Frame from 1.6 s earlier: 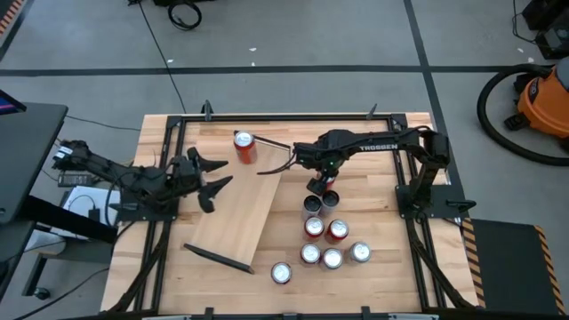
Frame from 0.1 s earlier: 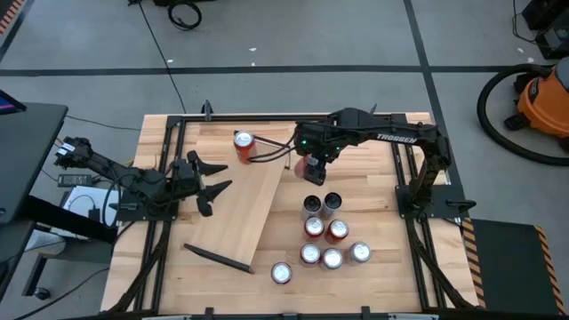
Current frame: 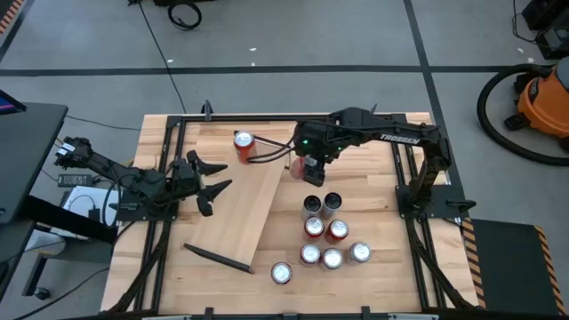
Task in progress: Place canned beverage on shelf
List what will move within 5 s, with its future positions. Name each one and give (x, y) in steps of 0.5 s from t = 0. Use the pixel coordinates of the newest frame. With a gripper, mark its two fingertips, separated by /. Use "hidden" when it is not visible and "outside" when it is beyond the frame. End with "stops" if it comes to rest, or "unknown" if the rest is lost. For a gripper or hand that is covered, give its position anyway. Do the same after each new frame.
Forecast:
red soda can: (301, 165) (287, 175) (272, 185) (271, 192) (275, 194) (276, 196) (275, 200) (274, 201) (272, 195) (269, 182) (269, 176)
robot's left gripper: (228, 167)/(232, 181) (228, 167)/(232, 181) (234, 179)/(235, 195) (252, 180)/(256, 199) (270, 177)/(277, 200) (275, 189)/(278, 213) (276, 194)/(278, 216) (277, 197)/(278, 217) (276, 189)/(279, 209) (268, 171)/(276, 189) (265, 163)/(277, 180)
robot's right gripper: (306, 174)/(312, 155) (302, 178)/(306, 158) (282, 192)/(279, 171) (285, 202)/(279, 180) (292, 204)/(283, 183) (292, 209)/(278, 190) (288, 207)/(271, 194) (287, 210)/(271, 193) (282, 205)/(268, 180) (287, 186)/(286, 153) (284, 185)/(290, 157)

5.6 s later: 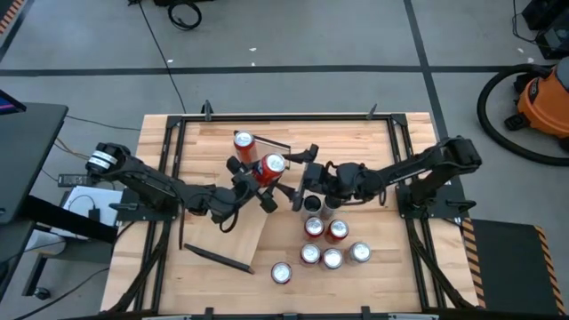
robot's right gripper: (269, 181)/(278, 155) (263, 178)/(269, 154) (264, 176)/(269, 155) (263, 179)/(267, 157) (263, 183)/(266, 161) (263, 185)/(266, 163) (263, 177)/(267, 156) stops

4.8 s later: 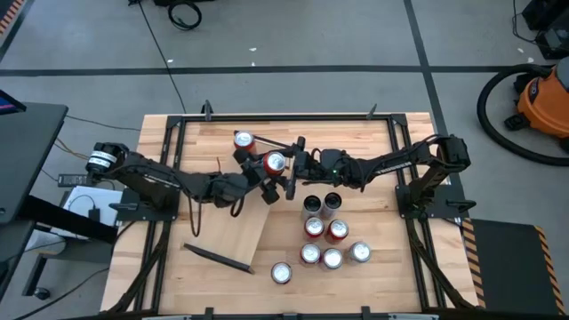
red soda can: (274, 165) (274, 167) (274, 170) (273, 169) (273, 168) (273, 168) (272, 168) (271, 169) (273, 164) (278, 154) (276, 157)
robot's left gripper: (271, 152)/(283, 169) (273, 157)/(284, 174) (274, 158)/(284, 176) (270, 154)/(283, 170) (271, 155)/(283, 171) (269, 153)/(283, 170) (268, 152)/(284, 172) (264, 158)/(281, 178) (264, 164)/(279, 185) (251, 163)/(268, 182) (244, 166)/(261, 189)
robot's right gripper: (264, 173)/(269, 152) (264, 174)/(269, 153) (264, 176)/(269, 155) (264, 175)/(268, 154) (263, 175)/(268, 154) (263, 176)/(268, 154) (263, 176)/(268, 154) (264, 172)/(269, 150) (265, 173)/(268, 152) (272, 162)/(277, 141) (268, 163)/(272, 143)

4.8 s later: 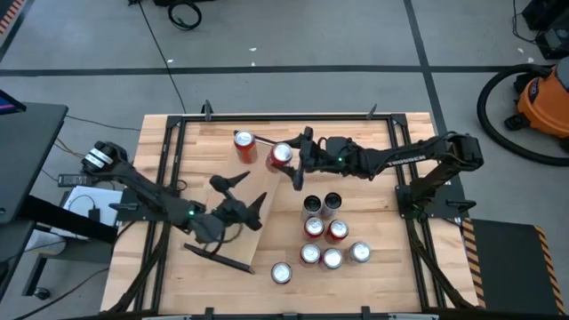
robot's right gripper: (272, 163)/(277, 143) (262, 164)/(267, 144) (265, 163)/(270, 144) (263, 165)/(266, 146) (262, 164)/(266, 145) (265, 169)/(269, 148) (265, 164)/(269, 143) (264, 160)/(270, 138) (273, 162)/(277, 136) (297, 200)/(297, 177) (318, 205)/(319, 183)

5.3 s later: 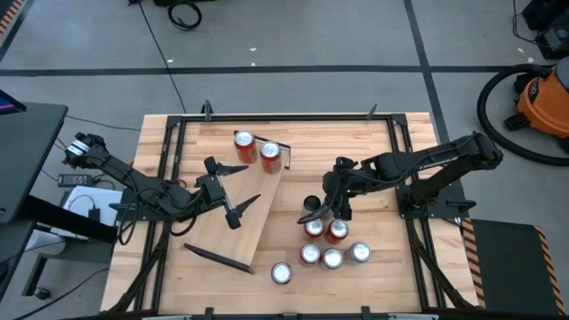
robot's left gripper: (249, 167)/(260, 195) (249, 169)/(260, 197) (258, 167)/(270, 192) (259, 169)/(268, 188) (256, 164)/(266, 184) stops
robot's right gripper: (325, 204)/(327, 183) (325, 205)/(325, 183) (325, 204)/(324, 182) (325, 205)/(325, 182) (333, 206)/(335, 184) (335, 205)/(338, 184) (338, 199)/(337, 177) (334, 197)/(330, 174) (331, 200)/(336, 179) (327, 202)/(333, 181) (326, 206)/(331, 186)

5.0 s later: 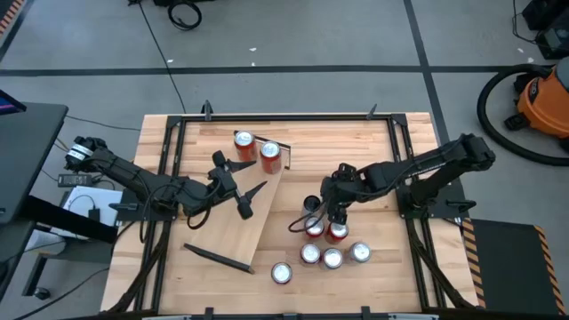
silver can with dark top: (327, 204) (328, 203) (329, 201) (328, 199) (327, 197) (326, 197) (324, 190) stops
robot's right gripper: (326, 206)/(331, 186) (331, 207)/(329, 191) (335, 204)/(327, 186) (329, 208)/(321, 185) (336, 202)/(336, 177) (337, 198)/(338, 174) (337, 177)/(341, 154) (341, 187)/(346, 165) (333, 195)/(339, 174) (323, 193)/(331, 172) (317, 191)/(323, 173)

